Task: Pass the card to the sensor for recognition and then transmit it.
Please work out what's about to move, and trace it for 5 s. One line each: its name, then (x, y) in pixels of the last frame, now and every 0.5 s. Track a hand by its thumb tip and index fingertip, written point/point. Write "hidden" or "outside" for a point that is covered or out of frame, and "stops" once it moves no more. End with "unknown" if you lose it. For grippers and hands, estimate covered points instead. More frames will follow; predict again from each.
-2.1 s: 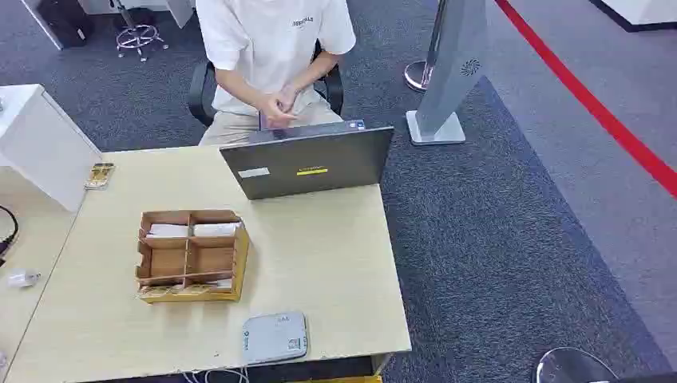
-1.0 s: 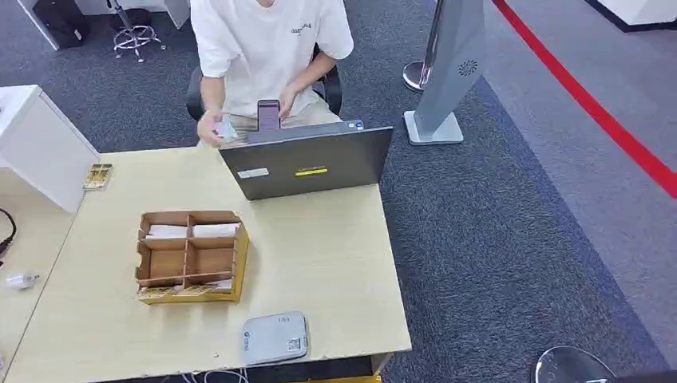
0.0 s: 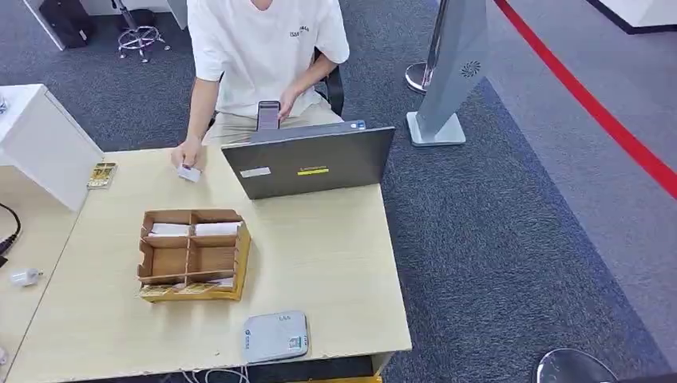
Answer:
white ID card: (188, 172) (102, 158) (31, 167) (8, 198) (27, 198) (56, 182) (40, 180) (38, 180) (170, 185) (208, 197) (229, 227)
dark smartphone: (268, 116) (266, 116) (264, 117) (264, 120) (263, 121) (263, 121) (266, 121) (286, 124) stops
human hand on the left: (189, 165)/(180, 168) (105, 154)/(97, 150) (36, 161)/(29, 157) (12, 187)/(3, 189) (31, 190)/(21, 195) (67, 177)/(51, 184) (122, 139)/(121, 159) (219, 143)/(204, 149) (215, 146)/(203, 151) outside outside
human hand on the right: (279, 114)/(271, 121) (277, 114)/(269, 121) (276, 116)/(268, 123) (275, 119)/(267, 125) (274, 121)/(267, 127) (275, 120)/(267, 126) (277, 117)/(270, 125) (293, 114)/(294, 125) stops
robot hand: outside outside outside outside outside (42, 189)/(34, 172) (35, 186)/(31, 175) (34, 186)/(30, 175) (166, 189)/(168, 181) (213, 201)/(217, 194) (234, 231)/(237, 223)

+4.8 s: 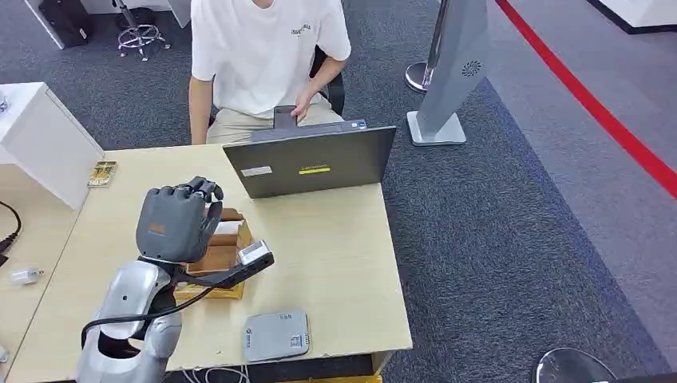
white ID card: (210, 199) (256, 270) (267, 302) (269, 306) (271, 314) (272, 325) (272, 322) (247, 276) (126, 162) (21, 71) (23, 78)
human hand on the left: outside outside outside outside outside outside outside outside outside (23, 70)/(7, 53) (27, 83)/(19, 77)
robot hand: (217, 203)/(220, 196) (260, 273)/(263, 264) (272, 304)/(276, 296) (274, 308)/(278, 302) (271, 316)/(275, 309) (271, 329)/(275, 320) (272, 325)/(276, 317) (244, 280)/(247, 271) (120, 167)/(120, 158) (15, 77)/(14, 67) (21, 83)/(21, 70)

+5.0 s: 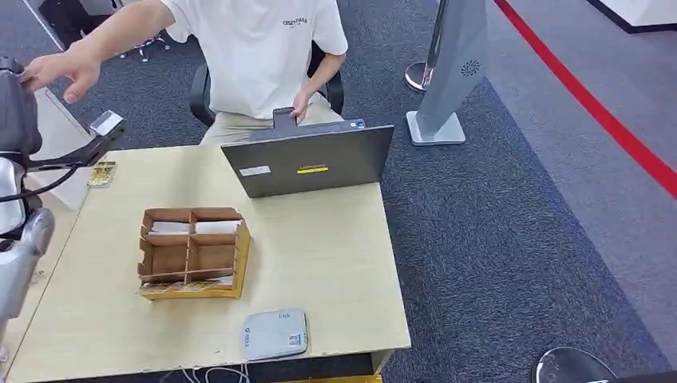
white ID card: (23, 78) (186, 148) (199, 151) (208, 153) (210, 153) (210, 154) (210, 154) (210, 154) (212, 156) stops
human hand on the left: (27, 83)/(19, 77) (189, 145)/(187, 151) (201, 148)/(200, 158) (211, 151)/(210, 163) (215, 152)/(213, 163) (218, 154)/(214, 162) (218, 155)/(214, 161) (219, 156)/(215, 160) (223, 158)/(218, 161) stops
robot hand: (21, 83)/(21, 70) (45, 116)/(10, 29) (117, 178)/(90, 105) (178, 230)/(158, 168) (198, 264)/(182, 202) (205, 291)/(192, 228) (203, 294)/(187, 232) (201, 297)/(182, 235) (200, 300)/(182, 237) (200, 309)/(181, 245) (198, 316)/(181, 253)

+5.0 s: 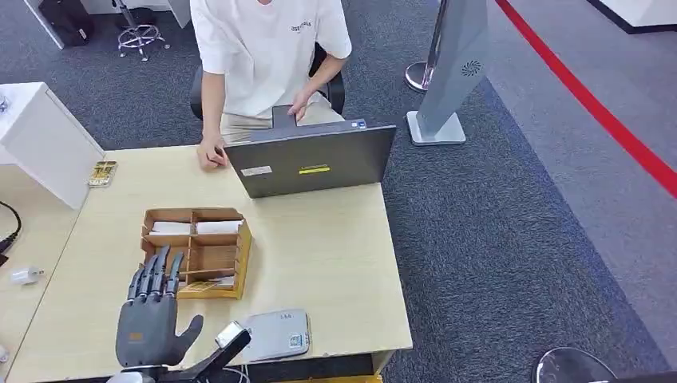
yellow card: (196, 288) (196, 288) (196, 288) (196, 288) (196, 288) (196, 288) (196, 288) (199, 285) (202, 282) (195, 260) (158, 182)
human hand on the left: (225, 157)/(223, 162) (226, 158)/(226, 165) (226, 158)/(226, 165) (224, 158)/(222, 166) (221, 160)/(214, 171) (219, 159)/(209, 169) (217, 157)/(209, 167) (216, 158)/(208, 168) (214, 160)/(207, 168) (205, 159)/(199, 166) (167, 146)/(159, 147)
robot hand: (198, 316)/(181, 253) (190, 322)/(170, 260) (176, 322)/(152, 261) (173, 314)/(147, 255) (179, 304)/(152, 245) (198, 297)/(175, 241) (204, 300)/(183, 242) (205, 294)/(191, 254) (205, 287)/(198, 267) (195, 263)/(193, 253) (158, 187)/(156, 176)

